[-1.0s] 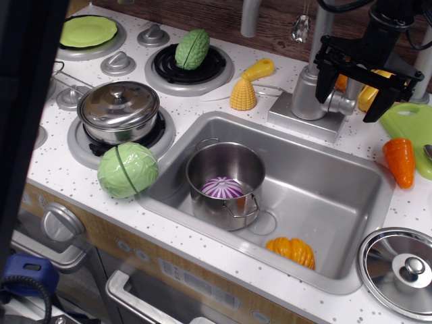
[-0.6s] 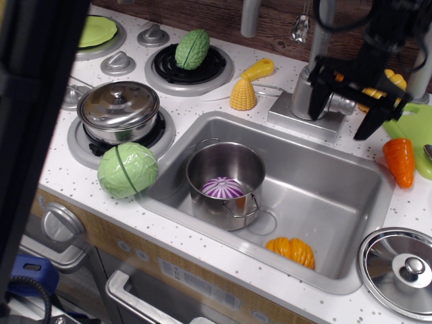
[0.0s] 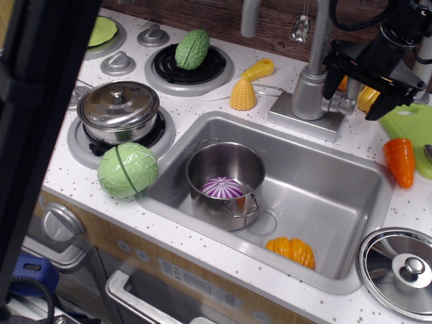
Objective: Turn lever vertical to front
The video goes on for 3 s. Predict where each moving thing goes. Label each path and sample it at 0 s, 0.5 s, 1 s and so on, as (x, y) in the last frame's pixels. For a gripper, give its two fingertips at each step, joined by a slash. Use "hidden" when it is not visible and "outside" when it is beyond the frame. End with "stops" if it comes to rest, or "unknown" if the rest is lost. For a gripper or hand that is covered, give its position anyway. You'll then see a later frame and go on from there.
silver faucet lever: (354, 86) (354, 86) (354, 86) (352, 93) (348, 103) (347, 109) (346, 112)
black robot gripper: (327, 99)/(369, 119) (331, 77)/(373, 99) (344, 67)/(374, 83) (340, 84)/(366, 96) (333, 107)/(357, 114) (332, 115)/(355, 122) (331, 119)/(354, 126)

